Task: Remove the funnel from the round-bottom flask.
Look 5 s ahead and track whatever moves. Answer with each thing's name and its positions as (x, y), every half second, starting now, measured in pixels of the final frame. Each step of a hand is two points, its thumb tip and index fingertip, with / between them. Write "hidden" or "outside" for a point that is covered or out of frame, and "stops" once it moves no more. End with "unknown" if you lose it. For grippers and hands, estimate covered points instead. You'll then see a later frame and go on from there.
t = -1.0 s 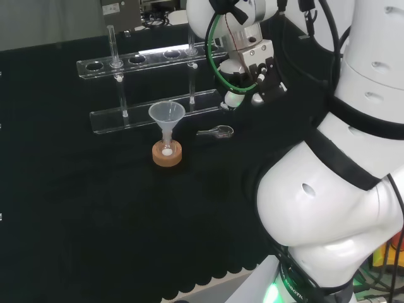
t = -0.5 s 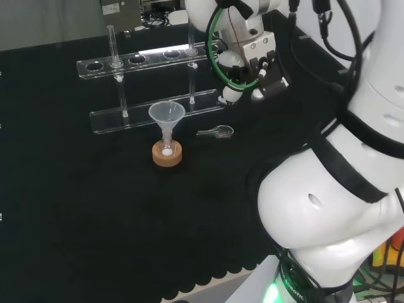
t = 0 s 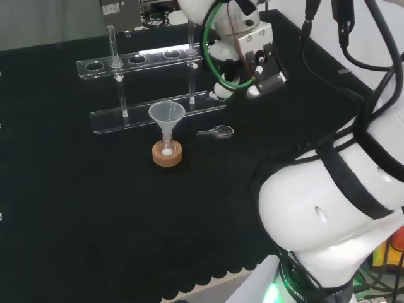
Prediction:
white and black robot hand: (210, 99)/(223, 85) (193, 110)/(208, 93) (179, 117)/(194, 99) (167, 123)/(182, 104) (162, 128)/(174, 108) (160, 134)/(172, 114) (164, 134)/(174, 116) (166, 136)/(175, 118) (166, 136)/(174, 118) (165, 135)/(172, 118) (164, 133)/(170, 117)

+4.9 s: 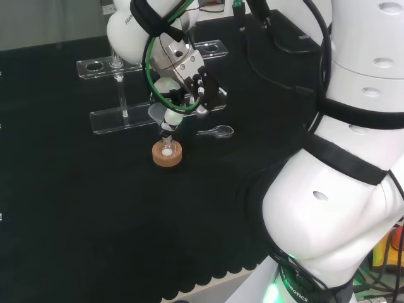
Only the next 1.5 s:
translucent plastic funnel: (166, 117) (165, 109) (165, 101) (164, 97)
white and black robot hand: (164, 134)/(170, 119) (163, 127)/(169, 111) (163, 119)/(168, 103) (162, 114)/(167, 98)

